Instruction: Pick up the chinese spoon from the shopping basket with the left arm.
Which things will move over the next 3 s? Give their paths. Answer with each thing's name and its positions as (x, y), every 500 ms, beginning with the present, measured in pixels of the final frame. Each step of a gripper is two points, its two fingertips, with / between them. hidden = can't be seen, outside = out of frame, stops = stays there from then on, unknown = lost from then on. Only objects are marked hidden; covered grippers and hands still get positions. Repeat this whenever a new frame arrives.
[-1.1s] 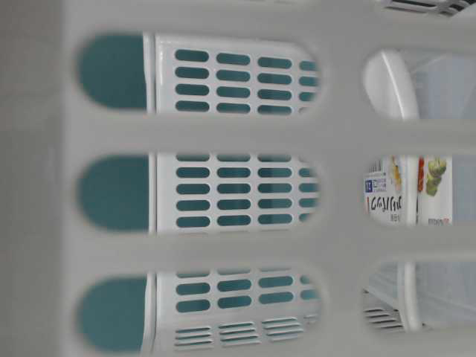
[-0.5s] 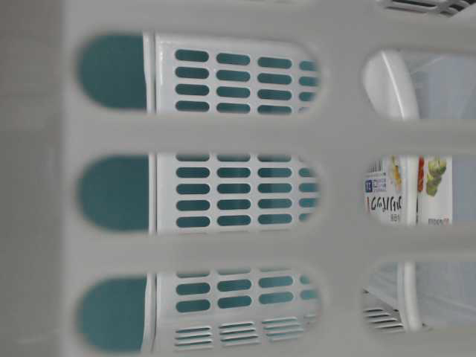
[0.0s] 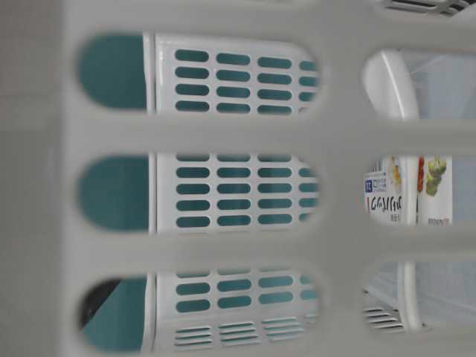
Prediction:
white chinese spoon: (402, 171) (402, 171) (402, 171) (407, 170) (334, 171) (142, 176) (69, 177)
black robot gripper: (135, 260)/(93, 257) (254, 232)/(208, 248) (373, 204)/(323, 238) (447, 185)/(416, 209) (359, 165)/(344, 174) (166, 161)/(153, 167) (95, 165)/(81, 169)

